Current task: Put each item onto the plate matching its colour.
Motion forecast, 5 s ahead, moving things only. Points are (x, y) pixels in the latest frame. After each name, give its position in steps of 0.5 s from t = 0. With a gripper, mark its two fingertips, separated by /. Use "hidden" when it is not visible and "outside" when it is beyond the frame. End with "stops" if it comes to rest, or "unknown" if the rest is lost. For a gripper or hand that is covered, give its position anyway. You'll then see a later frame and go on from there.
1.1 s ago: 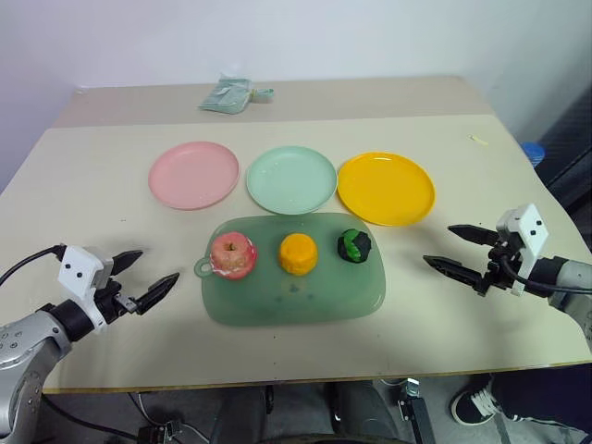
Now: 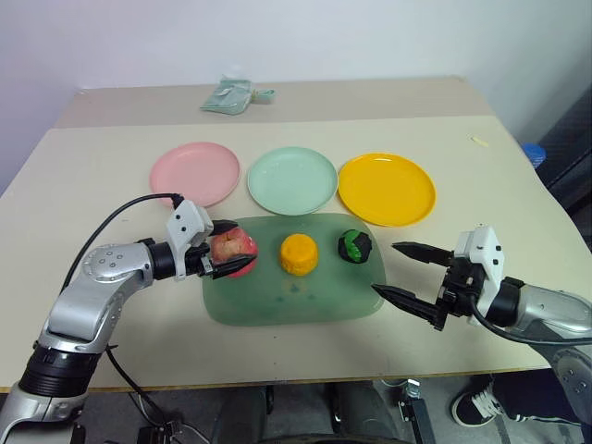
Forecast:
red apple: (233, 253) (226, 240) (218, 222) (218, 222) (218, 222) (210, 181) (184, 157) (181, 172) (179, 188) stops
yellow round cake: (298, 253) (298, 253) (298, 253) (298, 253) (298, 253) (298, 253) (297, 253) (297, 253) (296, 253) (342, 175) (388, 190)
left gripper: (257, 256)/(238, 223) (246, 228)/(231, 211) (198, 142)/(176, 136) (182, 138)/(146, 135) (235, 227)/(212, 198) (225, 187)/(193, 169) (210, 182)/(176, 165) (223, 237)/(196, 208) (237, 291)/(216, 251) (257, 321)/(239, 275) (264, 315)/(244, 271)
right gripper: (371, 285)/(391, 245) (356, 277)/(378, 239) (346, 272)/(367, 234) (346, 268)/(370, 231) (343, 267)/(367, 229) (344, 264)/(369, 226) (330, 263)/(355, 226) (309, 264)/(332, 228) (288, 265)/(310, 231) (331, 180)/(359, 164) (341, 191)/(372, 166)

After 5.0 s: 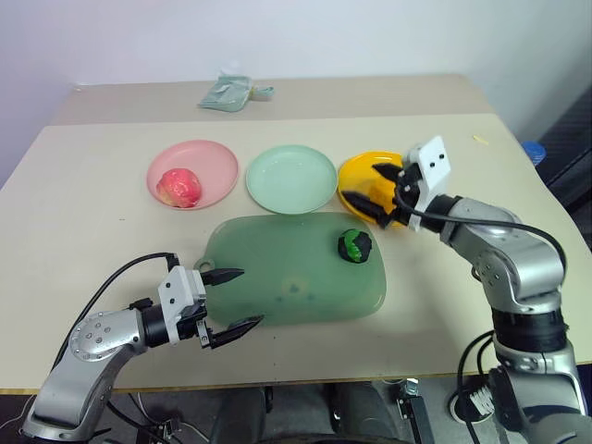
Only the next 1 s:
dark green toy vegetable: (354, 246) (324, 215) (294, 183)
left gripper: (264, 315)/(244, 271) (235, 288)/(208, 253) (207, 260)/(172, 235)
right gripper: (341, 191)/(372, 166) (310, 207)/(331, 182) (280, 187)/(298, 172)

